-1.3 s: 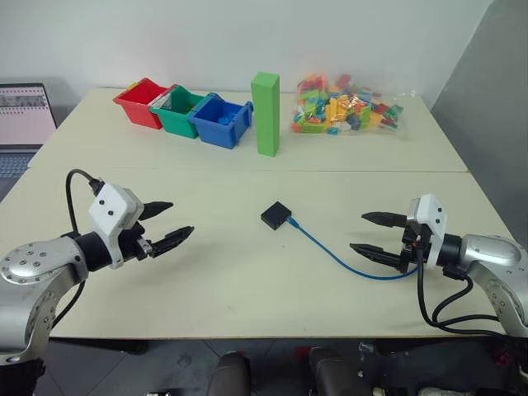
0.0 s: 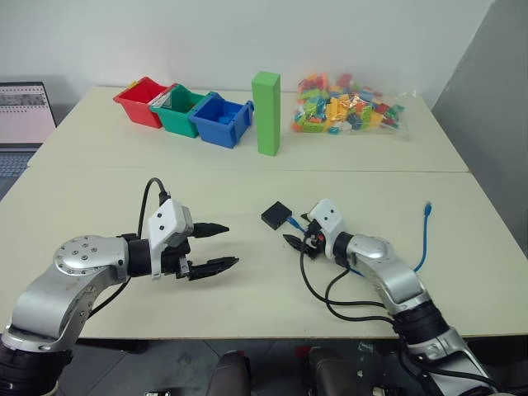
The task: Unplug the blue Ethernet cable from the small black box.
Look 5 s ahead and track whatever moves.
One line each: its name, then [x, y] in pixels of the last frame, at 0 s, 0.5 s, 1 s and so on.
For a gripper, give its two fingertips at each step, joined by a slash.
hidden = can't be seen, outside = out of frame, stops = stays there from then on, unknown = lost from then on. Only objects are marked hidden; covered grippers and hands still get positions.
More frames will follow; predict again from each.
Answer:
small black box: [276, 215] [278, 217] [261, 219] [244, 224] [242, 233] [242, 241] [238, 246] [237, 246] [236, 247] [236, 250] [237, 251]
blue Ethernet cable: [370, 254] [372, 254] [366, 244] [358, 237] [355, 241] [353, 245] stops
left gripper: [229, 229]/[239, 259] [221, 219]/[233, 243] [234, 220]/[242, 234] [242, 223]/[245, 231] [242, 230]/[244, 238] [243, 237]/[245, 245] [241, 241]/[243, 249] [240, 241]/[242, 250] [239, 242]/[241, 250] [238, 245]/[239, 253] [239, 246]/[240, 254]
right gripper: [301, 215]/[283, 235] [296, 216]/[287, 225] [277, 212]/[275, 219] [260, 210]/[260, 220] [260, 220]/[262, 236] [264, 230]/[264, 249] [266, 235]/[262, 252] [263, 233]/[259, 249] [261, 232]/[255, 246] [261, 239]/[257, 246] [263, 240]/[256, 254]

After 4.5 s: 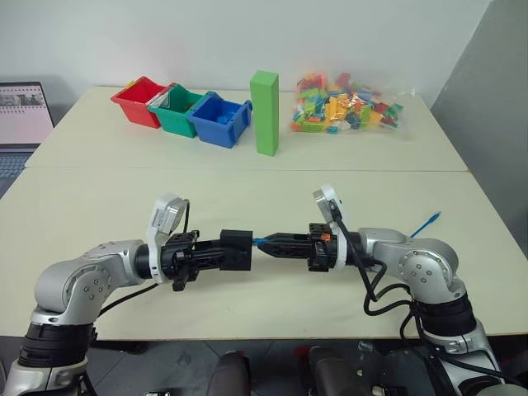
small black box: [236, 250] [237, 251] [238, 252] [238, 252] [239, 252] [231, 250] [221, 236] [202, 203] [174, 179] [175, 198] [177, 205]
blue Ethernet cable: [351, 247] [351, 248] [351, 250] [351, 251] [352, 251] [359, 249] [374, 243] [386, 239] stops
left gripper: [238, 245]/[239, 253] [239, 246]/[240, 254] [240, 246]/[241, 254] [240, 246]/[242, 254] [240, 247]/[242, 255] [233, 245]/[235, 253] [222, 232]/[225, 239] [201, 199]/[207, 205] [169, 173]/[184, 179] [150, 193]/[174, 197] [125, 202]/[153, 208]
right gripper: [261, 239]/[257, 246] [263, 240]/[256, 254] [260, 238]/[255, 252] [258, 237]/[255, 247] [259, 240]/[256, 247] [277, 230]/[274, 234] [311, 200]/[309, 202] [310, 182]/[303, 195] [283, 188]/[271, 219] [290, 196]/[279, 227] [315, 202]/[304, 230]

